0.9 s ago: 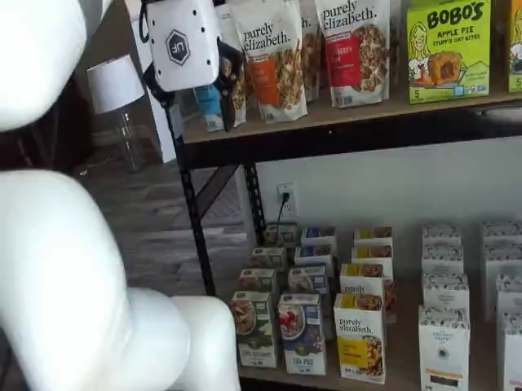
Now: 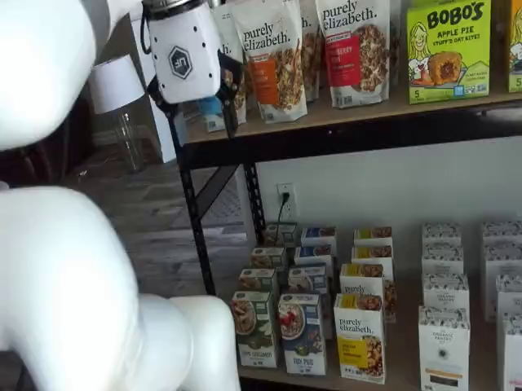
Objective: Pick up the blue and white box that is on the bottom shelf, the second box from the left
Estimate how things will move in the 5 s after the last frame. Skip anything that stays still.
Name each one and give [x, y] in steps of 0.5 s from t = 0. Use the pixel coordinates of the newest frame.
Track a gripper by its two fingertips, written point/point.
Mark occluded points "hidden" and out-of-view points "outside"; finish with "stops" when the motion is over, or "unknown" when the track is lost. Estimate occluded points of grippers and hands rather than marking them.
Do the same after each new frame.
gripper: [184, 137]/[230, 130] [194, 162]/[237, 156] [204, 187]/[244, 182] [209, 204]/[248, 200] [213, 223]/[251, 221] [218, 241]/[254, 242] [222, 259]/[257, 260] [231, 276]/[264, 275] [235, 282]/[268, 281] [238, 283]/[270, 282] [250, 285]/[282, 285]

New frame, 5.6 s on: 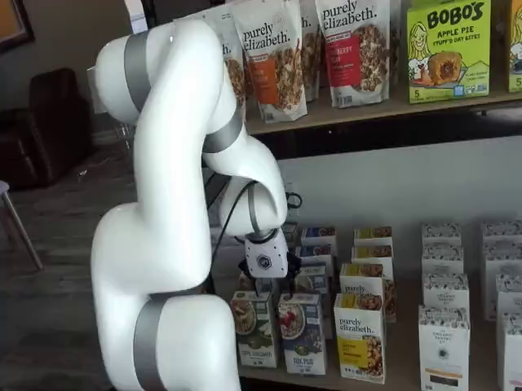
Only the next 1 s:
gripper: [261, 289]/[292, 289] [263, 294]/[293, 294] [266, 300]/[295, 299]

